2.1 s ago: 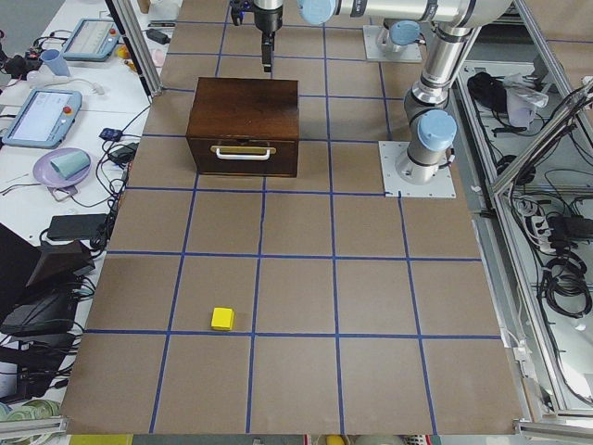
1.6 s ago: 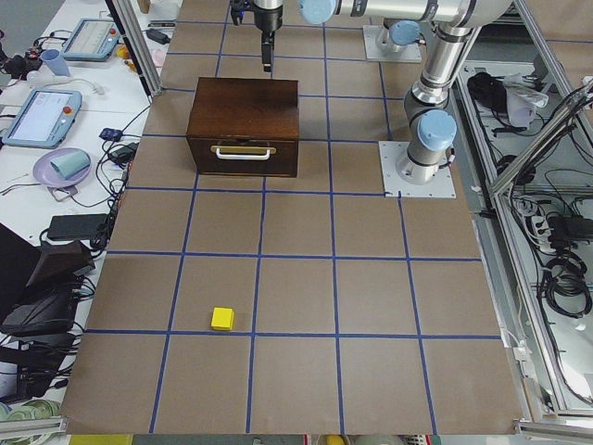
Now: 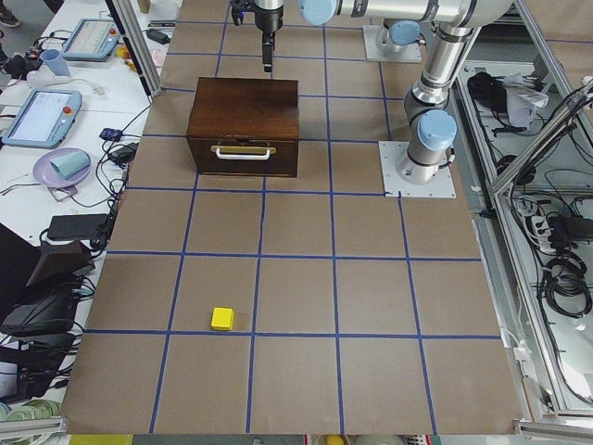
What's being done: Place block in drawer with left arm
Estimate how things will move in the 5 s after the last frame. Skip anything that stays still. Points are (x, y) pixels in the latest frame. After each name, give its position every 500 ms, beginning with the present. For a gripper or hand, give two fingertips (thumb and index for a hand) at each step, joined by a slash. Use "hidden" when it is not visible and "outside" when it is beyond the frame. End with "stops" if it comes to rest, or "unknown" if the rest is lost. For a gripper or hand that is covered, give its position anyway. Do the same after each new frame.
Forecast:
human hand: outside outside outside outside outside outside outside outside (486, 162)/(497, 168) (522, 259)/(528, 266) outside
robot's left gripper: (268, 72)/(270, 53) (268, 72)/(270, 53) (268, 72)/(270, 53) (263, 85)/(263, 65) (250, 116)/(251, 94) (237, 150)/(240, 127) (236, 169)/(241, 145) (237, 178)/(241, 152) (241, 178)/(243, 152) (242, 181)/(243, 155) (243, 183)/(244, 157)

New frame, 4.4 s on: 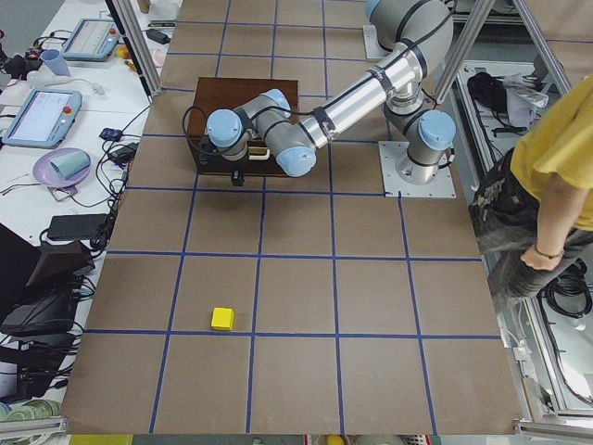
wooden drawer with white handle: (243, 146) (243, 146) (243, 146) (243, 147) (243, 147) (242, 148) (242, 150) (242, 153) (242, 156) (242, 159) (241, 162)
robot's left gripper: (242, 180)/(243, 154) (243, 183)/(244, 157) (244, 184)/(245, 158) (243, 185)/(244, 159) (242, 185)/(243, 160) (241, 186)/(243, 161) (241, 189)/(243, 164) (241, 193)/(243, 168) (242, 200)/(244, 175) (243, 205)/(246, 179) (244, 209)/(246, 183)

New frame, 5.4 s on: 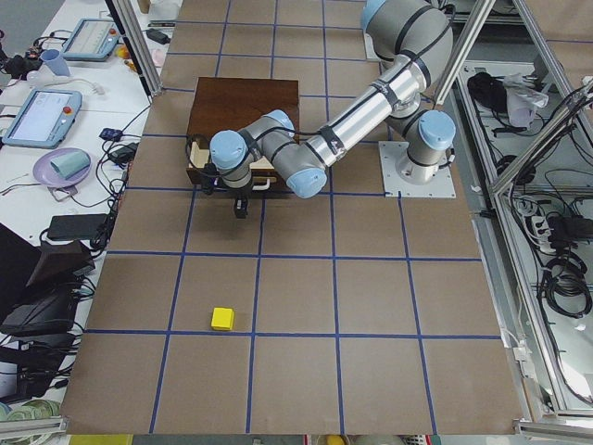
robot's left gripper: (245, 213)/(247, 188) (245, 215)/(247, 189) (246, 216)/(248, 190) (243, 216)/(246, 190) (242, 217)/(245, 190) (228, 226)/(231, 199) (214, 248)/(217, 221) (212, 278)/(216, 249) (212, 300)/(219, 270) (210, 318)/(220, 288) (215, 329)/(225, 298)

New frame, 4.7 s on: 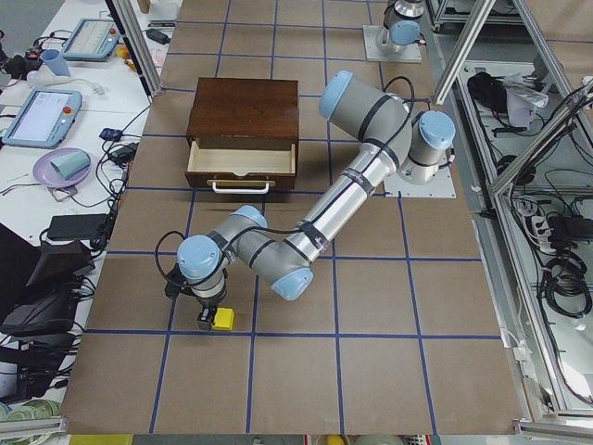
yellow block: (222, 319) (222, 319) (222, 319) (222, 318) (222, 317) (222, 316) (226, 305) (237, 272) (242, 230) (242, 190) (242, 178)
robot's left gripper: (212, 323)/(222, 292) (216, 330)/(225, 300) (217, 333)/(227, 303) (217, 332)/(226, 304) (217, 328)/(224, 310) (216, 327)/(222, 309) (219, 316)/(226, 297) (231, 282)/(238, 264) (235, 239)/(241, 222) (238, 194)/(242, 178) (241, 162)/(243, 147)

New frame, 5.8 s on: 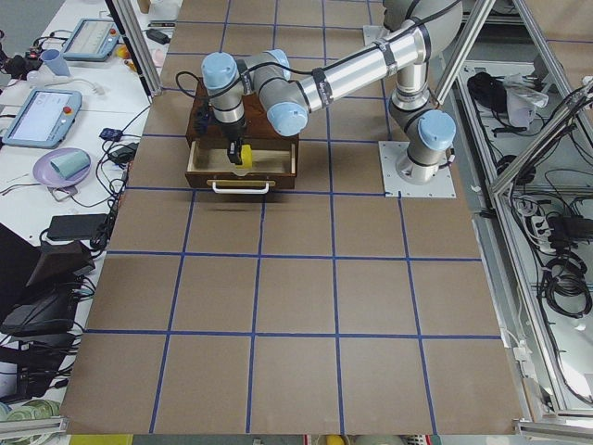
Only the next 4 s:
robot's left gripper: (239, 164)/(241, 151) (239, 168)/(241, 148) (238, 167)/(241, 144) (247, 148)/(250, 125) (267, 120)/(269, 98) (271, 109)/(273, 86) (269, 91)/(269, 70) (272, 75)/(270, 56) (272, 73)/(270, 54)

